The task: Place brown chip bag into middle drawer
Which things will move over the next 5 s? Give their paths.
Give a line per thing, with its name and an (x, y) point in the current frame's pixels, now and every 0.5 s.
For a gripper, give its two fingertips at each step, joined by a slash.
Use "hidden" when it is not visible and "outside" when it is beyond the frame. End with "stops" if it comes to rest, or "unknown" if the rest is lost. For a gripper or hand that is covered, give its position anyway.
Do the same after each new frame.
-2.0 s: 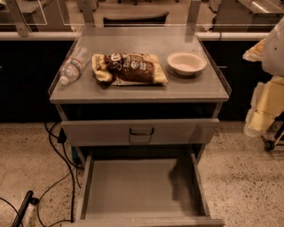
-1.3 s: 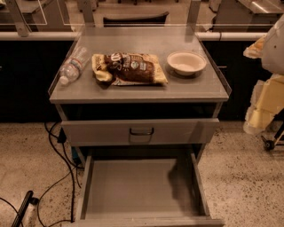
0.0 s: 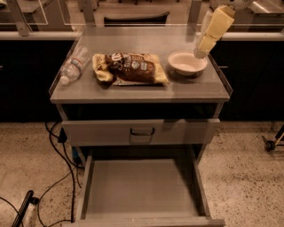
robot gripper with yellow fingers: (199, 56)/(191, 0) (183, 51)/(185, 0) (179, 51)/(188, 0) (154, 57)/(171, 5) (132, 54)/(153, 8) (128, 46)/(149, 4) (132, 34)/(153, 0) (131, 34)/(152, 0) (127, 35)/(149, 0) (123, 47)/(144, 9) (120, 59)/(139, 18)

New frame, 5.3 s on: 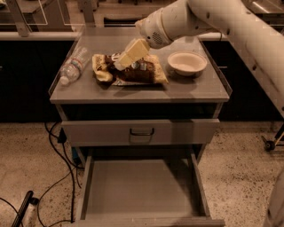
brown chip bag: (129, 69) (129, 69) (129, 69) (126, 69) (124, 69) (122, 69) (121, 68) (121, 68) (126, 70) (127, 78) (108, 97)
robot gripper with yellow fingers: (118, 67)/(136, 24) (122, 76)/(138, 34) (122, 86)/(137, 46) (121, 85)/(134, 52) (119, 84)/(131, 58) (117, 83)/(129, 63) (119, 78)/(127, 65) (119, 78)/(127, 65) (126, 76)/(134, 63) (130, 83)/(138, 71) (114, 102)/(125, 88)

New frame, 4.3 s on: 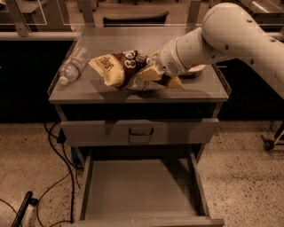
brown chip bag: (134, 71) (114, 90) (112, 109) (117, 127) (124, 161) (132, 197) (138, 197) (138, 187) (138, 183) (140, 180) (145, 178)
robot gripper with yellow fingers: (136, 76)/(143, 65) (119, 95)/(129, 82) (117, 114)/(128, 100) (122, 132)/(132, 119) (127, 167)/(138, 151) (134, 202)/(145, 185) (139, 203)/(150, 187) (139, 193)/(149, 181) (138, 188)/(148, 178) (140, 184)/(149, 175) (145, 180)/(154, 172)

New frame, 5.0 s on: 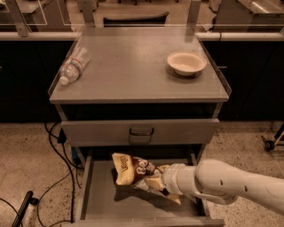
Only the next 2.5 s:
brown chip bag: (145, 178) (146, 181) (145, 179) (145, 174) stops
robot gripper with yellow fingers: (145, 180)/(154, 172) (145, 184)/(153, 176) (144, 181)/(151, 173) (144, 176)/(150, 168) (144, 174)/(150, 166) (143, 175)/(150, 165)

